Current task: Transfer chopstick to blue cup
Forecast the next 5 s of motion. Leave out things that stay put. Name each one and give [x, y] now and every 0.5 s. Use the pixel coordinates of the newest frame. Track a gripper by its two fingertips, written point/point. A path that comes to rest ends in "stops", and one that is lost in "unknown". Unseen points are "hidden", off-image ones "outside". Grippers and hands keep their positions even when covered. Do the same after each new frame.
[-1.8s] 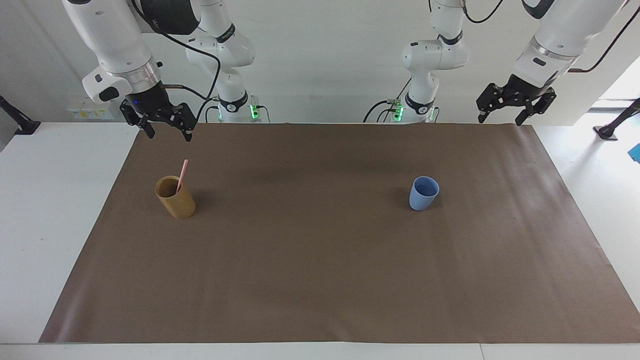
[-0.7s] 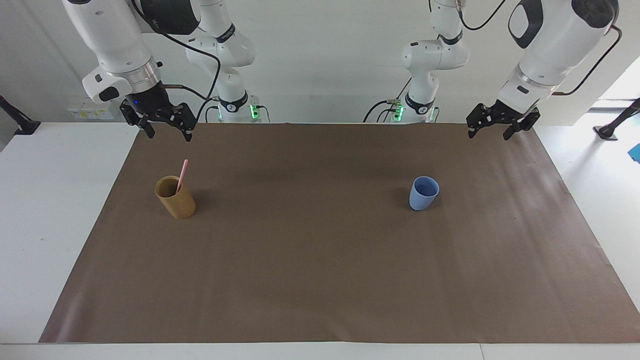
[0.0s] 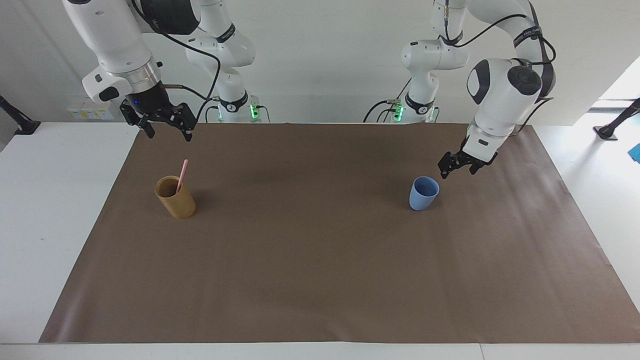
blue cup: [424, 193] [424, 193] [425, 193] [422, 190] [380, 185] [334, 185] [316, 187] stops
robot's left gripper: [445, 178]/[472, 174] [433, 191]/[458, 186] [432, 192]/[448, 189] [440, 192]/[441, 191] [391, 178]/[392, 178] [334, 182]/[335, 182] [325, 184]/[327, 183] [322, 185]/[326, 185] [331, 185]/[356, 180] [409, 172]/[441, 170] [463, 160]/[496, 162]
robot's right gripper: [153, 135]/[188, 138] [153, 135]/[188, 138] [153, 135]/[188, 138] [153, 135]/[188, 138] [153, 135]/[188, 138] [153, 135]/[187, 138] [144, 134]/[178, 139] [144, 134]/[178, 139] [143, 138]/[177, 142] [153, 152]/[185, 156] [165, 163]/[194, 166]

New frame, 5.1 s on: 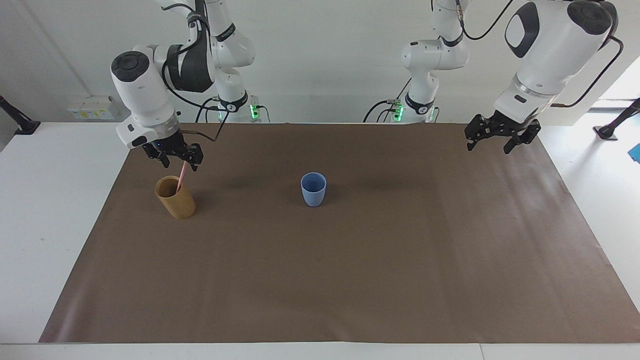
pink chopstick: [179, 186] [179, 186] [181, 185] [175, 173] [169, 157] [227, 149] [280, 141] [306, 151] [308, 164] [309, 171] [310, 171]
robot's left gripper: [472, 148]/[507, 151] [483, 137]/[518, 138] [489, 128]/[525, 129] stops
robot's right gripper: [168, 165]/[194, 168] [177, 168]/[196, 170] [180, 168]/[183, 168] [168, 150]/[172, 150] [161, 131]/[164, 131] [224, 120]/[227, 121] [278, 113]/[280, 114] [309, 127]/[312, 127] [304, 137]/[307, 138] [304, 154]/[307, 154] [290, 154]/[312, 156]

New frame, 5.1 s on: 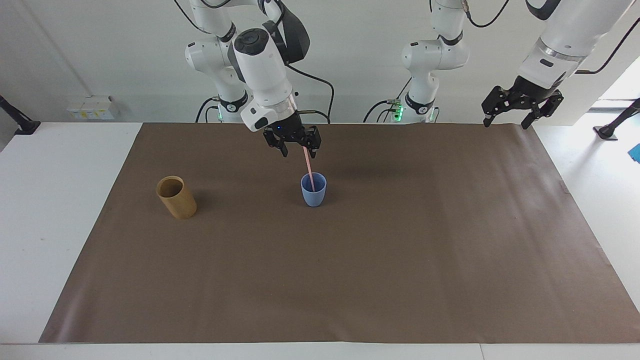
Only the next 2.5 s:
robot's right gripper: [286, 155]/[312, 156] [240, 153]/[272, 155] [181, 147]/[214, 150] [168, 140]/[202, 144] [167, 135]/[201, 139] [165, 136]/[199, 140]

